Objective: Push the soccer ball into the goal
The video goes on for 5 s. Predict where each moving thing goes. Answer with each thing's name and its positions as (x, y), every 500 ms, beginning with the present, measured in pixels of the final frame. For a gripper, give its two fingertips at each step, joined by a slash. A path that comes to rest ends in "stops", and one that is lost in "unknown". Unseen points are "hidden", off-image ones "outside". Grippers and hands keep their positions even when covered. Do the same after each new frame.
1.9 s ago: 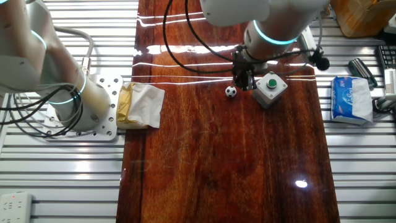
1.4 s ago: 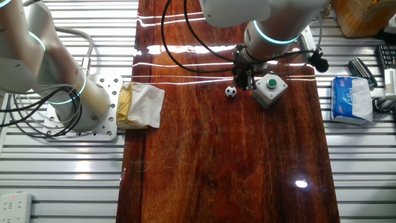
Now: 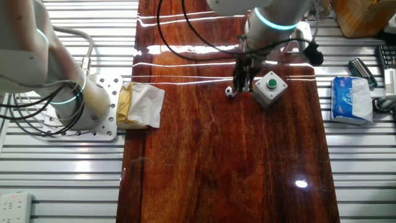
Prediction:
gripper: (234, 95)/(234, 95) (240, 103)/(240, 103) (242, 108)/(242, 108) (238, 107)/(238, 107) (237, 101)/(237, 101) (241, 87)/(241, 87) (238, 92)/(238, 92) (233, 103)/(233, 103) (231, 108)/(231, 108) (227, 109)/(227, 109) (227, 105)/(227, 105)

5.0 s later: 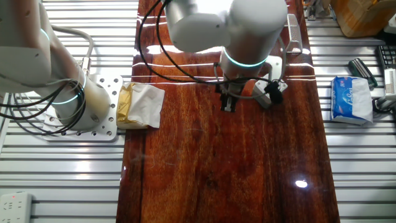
small black and white soccer ball: hidden hidden hidden (238, 73) (233, 74) (230, 74) stops
gripper: (226, 107)/(226, 107) (230, 96)/(230, 96) (238, 92)/(238, 92) (244, 85)/(244, 85) (245, 82)/(245, 82) (243, 85)/(243, 85) (242, 85)/(242, 85) (241, 85)/(241, 85) stops

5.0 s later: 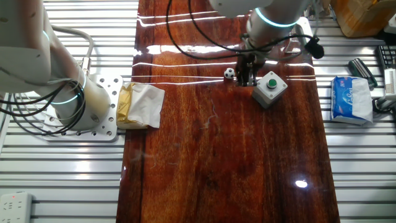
small black and white soccer ball: (230, 73) (230, 73) (230, 73) (230, 73) (230, 73) (230, 73) (230, 73) hidden (238, 74) (243, 73) (245, 74)
gripper: (238, 86)/(238, 86) (239, 86)/(239, 86) (239, 86)/(239, 86) (239, 87)/(239, 87) (239, 87)/(239, 87) (238, 87)/(238, 87) (231, 86)/(231, 86) (225, 77)/(225, 77) (228, 72)/(228, 72) (229, 76)/(229, 76) (240, 81)/(240, 81)

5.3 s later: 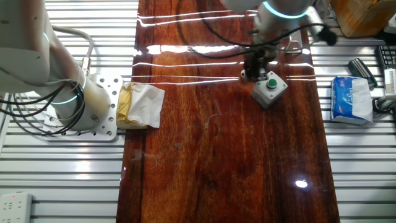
small black and white soccer ball: (246, 74) (246, 73) (244, 73) (243, 76) (243, 79) hidden hidden (239, 69) (231, 77) (226, 84) (231, 88)
gripper: (248, 82)/(248, 82) (249, 80)/(249, 80) (252, 72)/(252, 72) (252, 70)/(252, 70) (248, 77)/(248, 77) (242, 88)/(242, 88) (242, 90)/(242, 90) (245, 80)/(245, 80) (247, 70)/(247, 70) (244, 74)/(244, 74) (238, 80)/(238, 80)

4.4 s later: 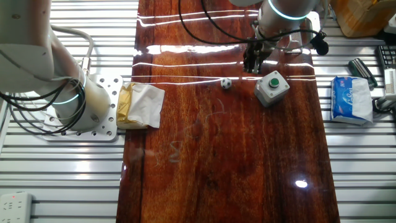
small black and white soccer ball: (226, 83) (229, 88) (237, 91) (244, 93) (248, 93) stops
gripper: (245, 73)/(245, 73) (240, 79)/(240, 79) (231, 90)/(231, 90) (220, 100)/(220, 100) (219, 100)/(219, 100) (218, 98)/(218, 98) (215, 95)/(215, 95) stops

